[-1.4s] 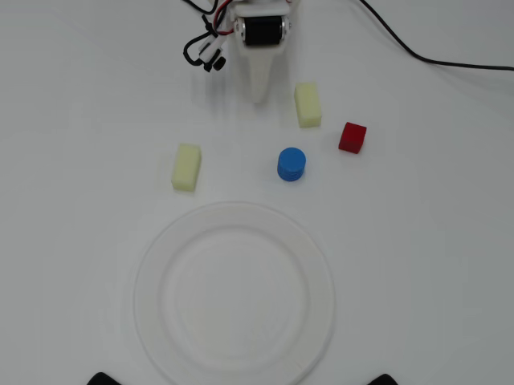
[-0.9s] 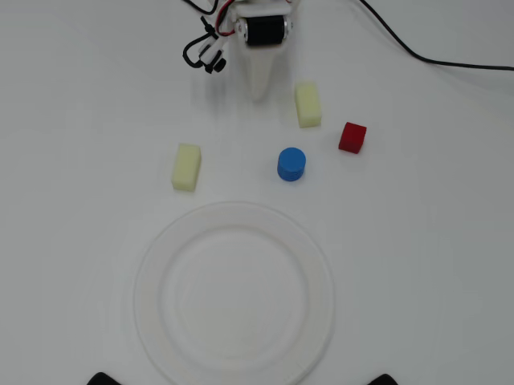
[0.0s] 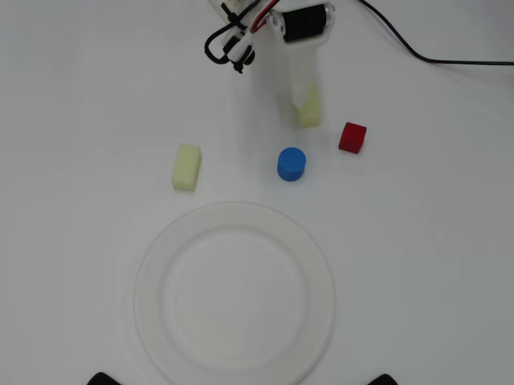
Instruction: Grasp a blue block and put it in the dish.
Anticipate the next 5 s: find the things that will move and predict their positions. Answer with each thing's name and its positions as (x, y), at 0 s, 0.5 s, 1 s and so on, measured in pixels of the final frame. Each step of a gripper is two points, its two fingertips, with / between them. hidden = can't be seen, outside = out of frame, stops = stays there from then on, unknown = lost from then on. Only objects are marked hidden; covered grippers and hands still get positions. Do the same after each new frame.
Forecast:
blue cylindrical block: (292, 164) (292, 164) (292, 164) (292, 164) (286, 156) (273, 158) (253, 200) (234, 238) (226, 242) (227, 248) (228, 254)
gripper: (289, 77)/(298, 98) (298, 105)/(317, 158) (289, 133)/(307, 187) (287, 141)/(300, 178) (287, 142)/(292, 155) (284, 141)/(289, 148) (248, 197)/(252, 203) (240, 230)/(242, 239) (227, 230)/(230, 247) (227, 205)/(236, 266) (241, 109)/(257, 162)

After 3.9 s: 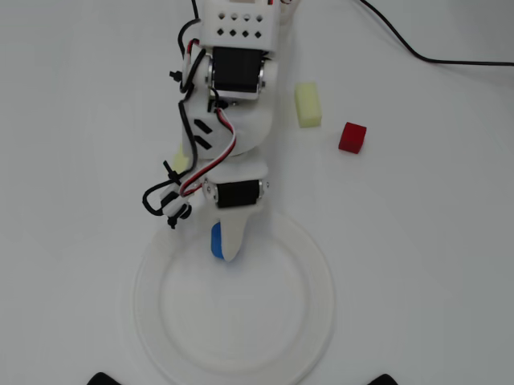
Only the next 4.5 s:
blue cylindrical block: (226, 241) (227, 247) (227, 253) (228, 257) stops
gripper: (230, 231)/(232, 242) (228, 214)/(236, 269) (240, 129)/(257, 187) (231, 88)/(243, 118) (243, 88)/(246, 111) (248, 82)/(248, 82) stops

